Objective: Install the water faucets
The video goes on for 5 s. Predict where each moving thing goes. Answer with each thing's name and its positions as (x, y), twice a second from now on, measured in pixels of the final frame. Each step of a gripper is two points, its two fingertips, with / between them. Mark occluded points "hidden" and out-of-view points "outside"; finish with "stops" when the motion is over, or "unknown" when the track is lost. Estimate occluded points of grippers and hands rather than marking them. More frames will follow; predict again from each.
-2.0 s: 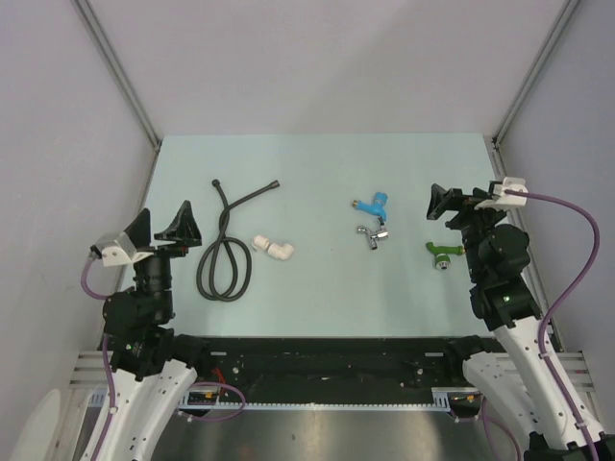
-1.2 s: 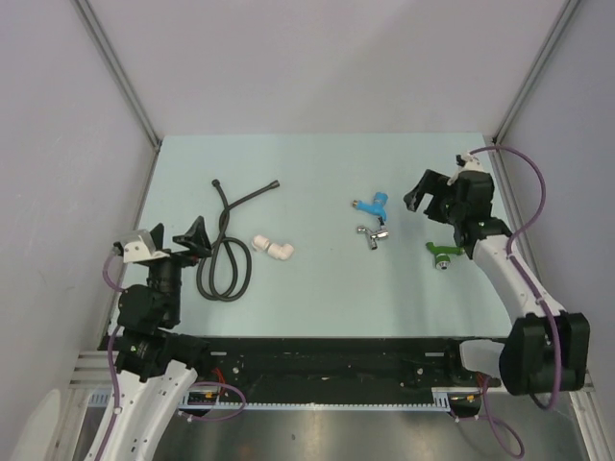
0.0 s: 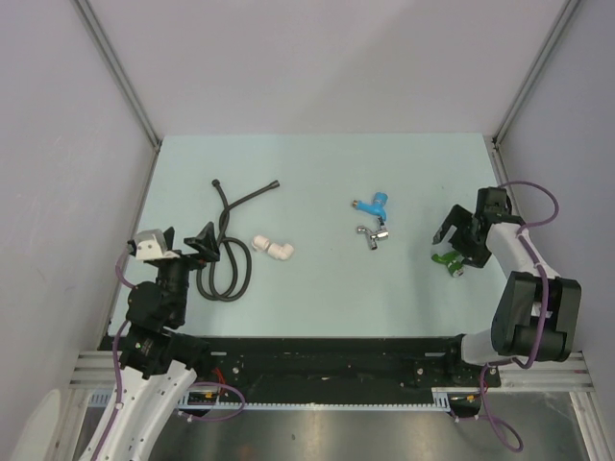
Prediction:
green faucet: (449, 262) (443, 262) (436, 256) (410, 242) (347, 217) (315, 233) (306, 232) (300, 232) (274, 234) (238, 241) (214, 257)
robot's left gripper: (174, 227)/(210, 222) (174, 227)/(210, 222) (176, 227)/(212, 222) (202, 225)/(234, 224) (252, 223)/(274, 224) (282, 225)/(300, 229) (294, 228)/(306, 229) (296, 231)/(300, 230) (266, 223)/(269, 222) (231, 240)/(236, 238) (206, 253)/(211, 251)
robot's right gripper: (435, 243)/(462, 261) (424, 257)/(450, 270) (421, 262)/(443, 271) (409, 251)/(420, 253) (340, 236)/(351, 232) (315, 251)/(325, 243) (295, 256)/(306, 248) (289, 254)/(300, 247) (281, 259)/(310, 240) (277, 242)/(302, 226) (248, 250)/(268, 231)

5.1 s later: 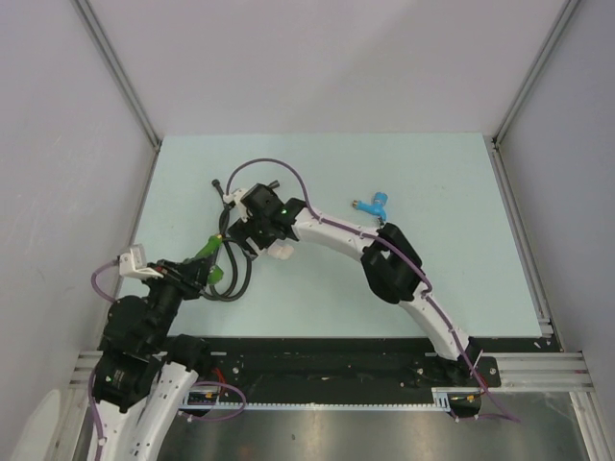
green faucet: (209, 260) (222, 255) (243, 246) (274, 222) (284, 212) (285, 213) (289, 211) (291, 216) (277, 211) (274, 212) (270, 216)
white elbow fitting: (261, 243) (280, 230) (308, 209) (373, 160) (375, 187) (361, 203) (348, 214) (344, 217) (345, 202) hidden hidden
white elbow fitting: (281, 252) (286, 255) (293, 258) stops
robot's left gripper: (204, 254)/(210, 253) (207, 255)/(213, 254) (244, 241)/(248, 242) (273, 218)/(276, 219) (287, 205)/(286, 208) (289, 209)/(285, 212) (298, 202)/(297, 203) (301, 212)/(300, 213) (275, 205)/(278, 207) (275, 208)/(279, 209) (271, 212)/(276, 213)
robot's right gripper: (248, 254)/(267, 236) (264, 254)/(270, 248) (307, 219)/(315, 214) (366, 173)/(374, 167) (367, 199)/(374, 187) (347, 222)/(349, 205) (341, 222)/(342, 204) (335, 226)/(337, 208) (342, 221)/(348, 211) (357, 271)/(367, 266) (353, 287)/(363, 282)

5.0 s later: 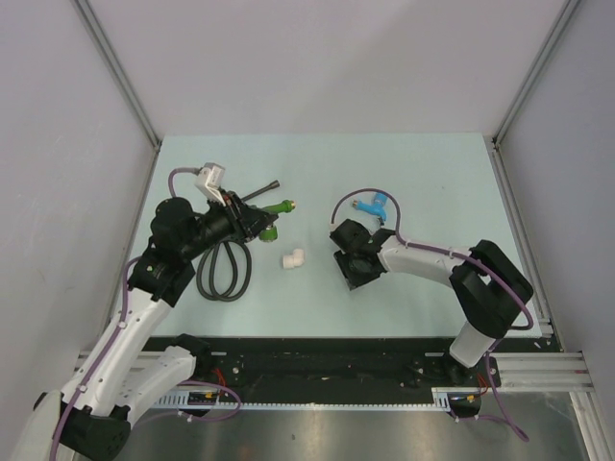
green faucet: (270, 216) (270, 216) (268, 218) (267, 221) (267, 223) (275, 220) (283, 214) (287, 215) stops
white elbow fitting: hidden (355, 275) (355, 275) (355, 275) (354, 268) hidden (349, 205) (345, 206) (342, 213) (340, 212) (337, 210)
robot's left gripper: (271, 212)/(276, 213) (270, 213)/(275, 214) (269, 214)/(274, 216) (268, 217)/(273, 219) (268, 219)/(272, 221) (273, 217)/(277, 219) (290, 207)/(290, 209) (293, 208)/(292, 210) (297, 212)/(296, 214) stops
robot's right gripper: (353, 287)/(363, 282) (340, 280)/(366, 269) (341, 276)/(362, 268) (344, 280)/(359, 274) (347, 272)/(357, 267) (338, 217)/(346, 206) (339, 212)/(343, 195) (337, 213)/(339, 193) (332, 222)/(333, 202) (330, 221)/(331, 201) (327, 217)/(327, 197)

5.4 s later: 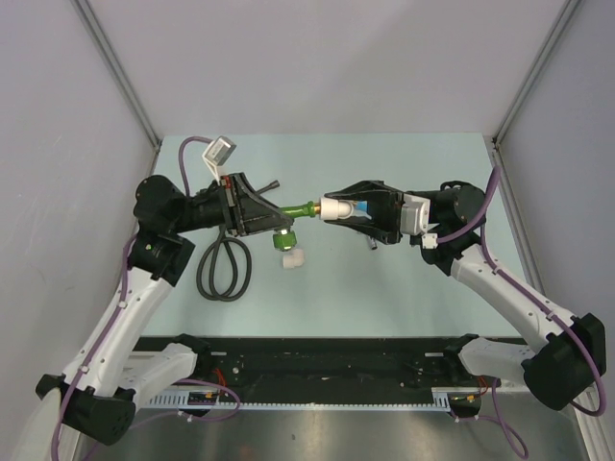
green faucet: (285, 220) (284, 223) (283, 225) (283, 226) (285, 231) (284, 234) (282, 237) (279, 239) stops
white elbow fitting: (335, 208) (335, 213) (333, 215) (332, 214) (329, 215) (330, 221) (329, 226) (325, 227) (321, 226) stops
robot's left gripper: (294, 218)/(293, 220) (293, 222)/(292, 223) (293, 223)/(293, 225) (292, 223)/(292, 225) (293, 230)/(292, 234) (293, 234)/(291, 239) (289, 235)/(288, 240) (285, 240)/(285, 245) stops
robot's right gripper: (325, 216)/(326, 196) (325, 222)/(324, 202) (324, 224)/(323, 205) (322, 223)/(320, 204) (319, 225)/(317, 206) (321, 232)/(318, 213) (321, 238)/(316, 219) (314, 241)/(310, 222) stops

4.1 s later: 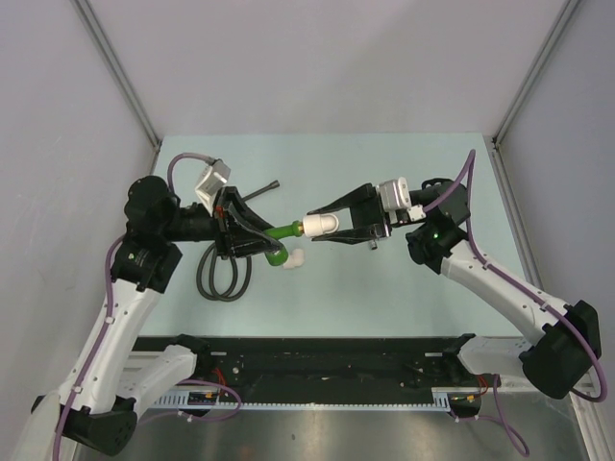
green faucet: (277, 238) (276, 239) (275, 240) (274, 239) (273, 237) (272, 233) (270, 233) (271, 231) (270, 227) (271, 225) (275, 226)
white elbow fitting: (320, 225) (320, 226) (319, 227) (318, 226) (317, 223) (315, 219) (313, 222) (314, 220) stops
robot's left gripper: (284, 236)/(284, 242) (284, 236)/(284, 242) (282, 240)/(282, 245) (281, 238)/(281, 245) (280, 233)/(281, 241) (278, 228)/(280, 236) (276, 229)/(278, 238) (279, 226)/(281, 236) (281, 220)/(284, 230) stops
robot's right gripper: (311, 236)/(307, 216) (311, 237)/(307, 217) (311, 239)/(307, 220) (309, 239)/(306, 220) (308, 235)/(304, 217) (306, 230)/(304, 213) (305, 233)/(301, 217) (306, 231)/(303, 216) stops

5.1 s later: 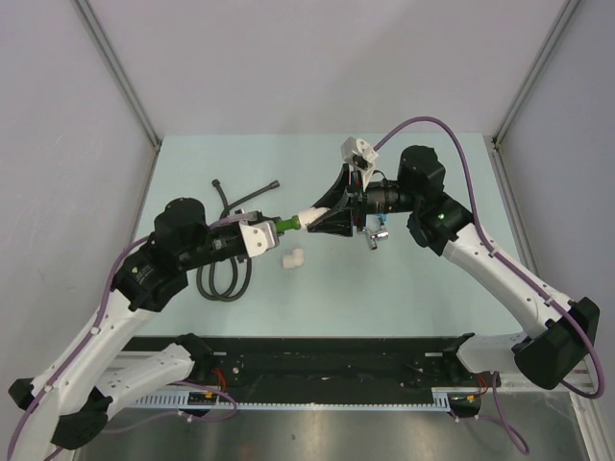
green faucet: (278, 227) (274, 224) (274, 219) (275, 218) (278, 221) (286, 236) (285, 241) (291, 245) (300, 246) (311, 257) (312, 258)
white elbow fitting: (313, 217) (311, 212) (311, 206) (311, 205) (314, 207) (343, 205) hidden hidden (358, 277) stops
robot's left gripper: (281, 222)/(284, 231) (281, 217)/(284, 226) (279, 210)/(284, 219) (280, 211)/(284, 219) (280, 214)/(284, 222) (286, 232)/(291, 240) (280, 238)/(284, 243) (292, 247)/(296, 251) (300, 246)/(303, 250) (315, 258)/(315, 263) (317, 264)/(317, 270)
robot's right gripper: (307, 227)/(307, 214) (304, 221)/(305, 210) (303, 212)/(305, 204) (302, 212)/(305, 206) (304, 214)/(307, 210) (344, 199)/(352, 194) (352, 271)/(364, 266) (348, 282)/(366, 273) (339, 250)/(357, 234) (324, 260)/(327, 241) (319, 258)/(319, 255)

